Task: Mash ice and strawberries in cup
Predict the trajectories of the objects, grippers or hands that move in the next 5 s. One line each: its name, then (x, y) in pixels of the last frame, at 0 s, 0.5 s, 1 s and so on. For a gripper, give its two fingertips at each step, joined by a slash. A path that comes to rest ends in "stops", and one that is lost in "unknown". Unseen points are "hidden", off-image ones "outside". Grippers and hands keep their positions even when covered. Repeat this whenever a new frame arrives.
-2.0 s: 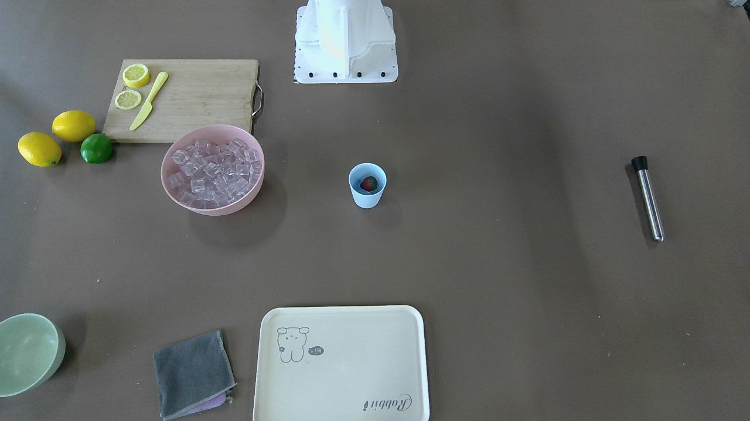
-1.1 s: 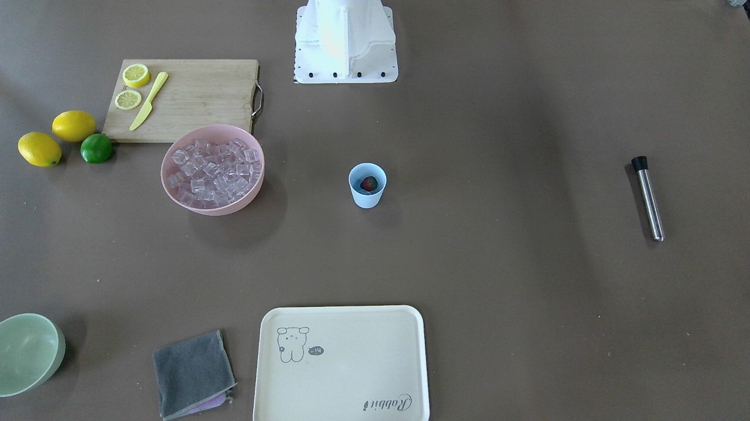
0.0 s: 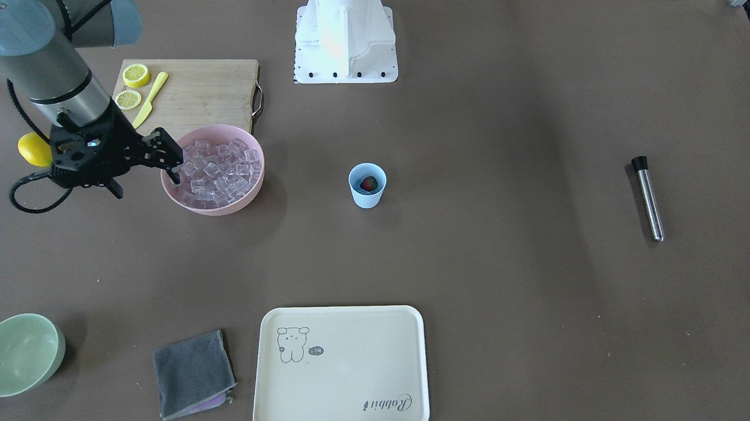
black robot gripper: (121, 196)/(178, 182) (175, 165)/(227, 162) (191, 147)/(239, 152) (195, 142)/(239, 149) (199, 140)/(239, 149) (205, 140)/(242, 149) (209, 141)/(244, 149) (211, 143)/(245, 151) (213, 145)/(243, 152) stops

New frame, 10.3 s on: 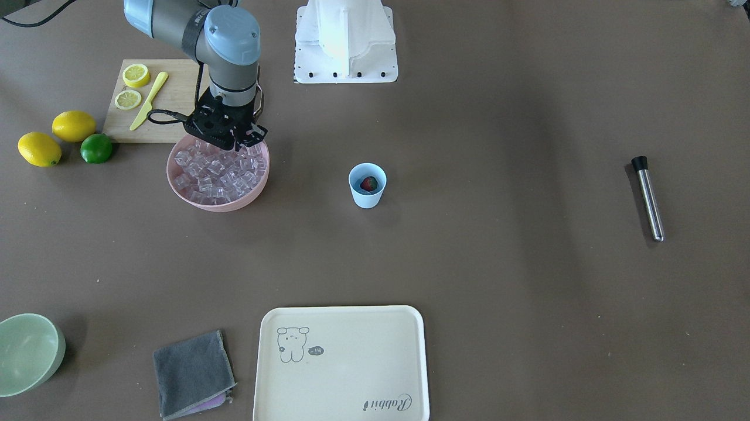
clear ice cube: (233, 150) (233, 150) (257, 158) (284, 167) (312, 173) (340, 175) (368, 178) (367, 184) stops
black robot gripper: (227, 149)/(238, 152) (227, 149)/(238, 152) (251, 157)/(263, 161) (277, 167)/(290, 171) (305, 174)/(318, 177) (333, 177)/(348, 179) (360, 180)/(376, 180) (343, 173)/(373, 175) (321, 168)/(363, 171) (270, 173)/(313, 176) (218, 178)/(264, 180)

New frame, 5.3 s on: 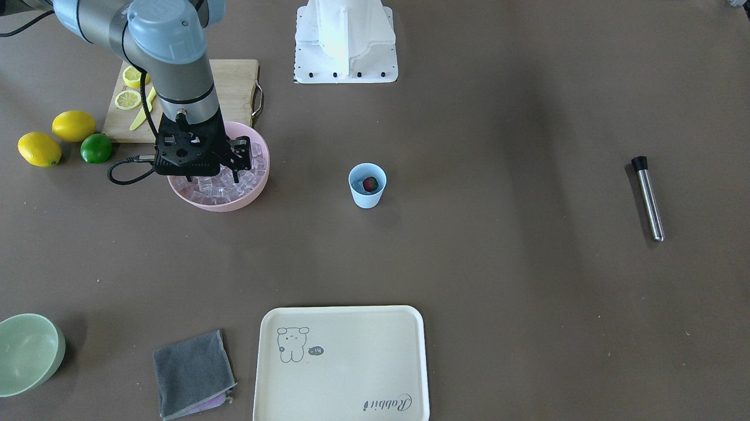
black robot gripper: (190, 181)/(237, 182) (184, 181)/(225, 182) (182, 175)/(217, 176) (186, 162)/(215, 161) (190, 148)/(213, 145) (192, 149)/(214, 146) (196, 151)/(217, 150) stops

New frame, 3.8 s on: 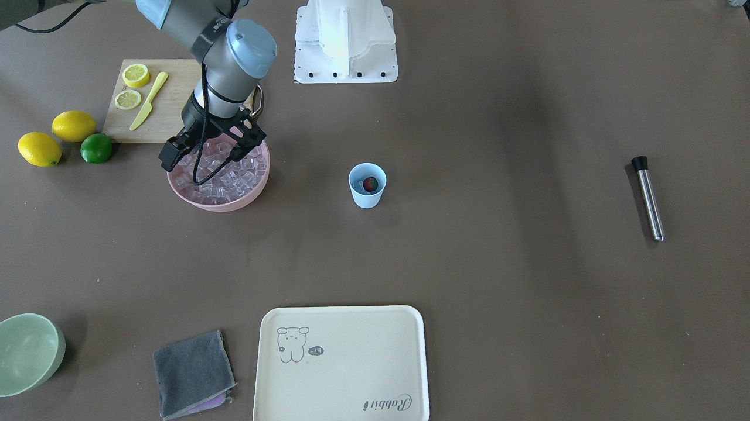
clear ice cube: (206, 149) (207, 149) (208, 149) (209, 150) (209, 150) (210, 150) (209, 149) (206, 146) (234, 147) (274, 152) (336, 166)
black robot gripper: (197, 153)/(218, 153) (198, 152)/(218, 153) (199, 151)/(218, 152) (200, 151)/(218, 152) (200, 150)/(217, 152) (203, 150)/(218, 153) (202, 148)/(216, 152) (199, 145)/(213, 149) (226, 149)/(240, 148) (266, 156)/(280, 152) (329, 169)/(343, 164)

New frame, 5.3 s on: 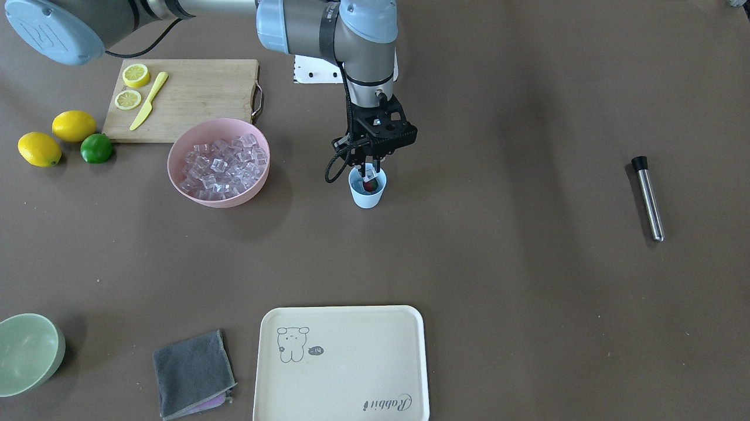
clear ice cube: (370, 173) (370, 179) (369, 185) stops
black robot gripper: (363, 175)/(377, 171) (333, 172)/(360, 165) (303, 168)/(344, 159) (270, 162)/(320, 152) (240, 150)/(287, 144) (236, 144)/(280, 141) (233, 139)/(273, 138) (230, 135)/(266, 136) (228, 138)/(261, 139) stops

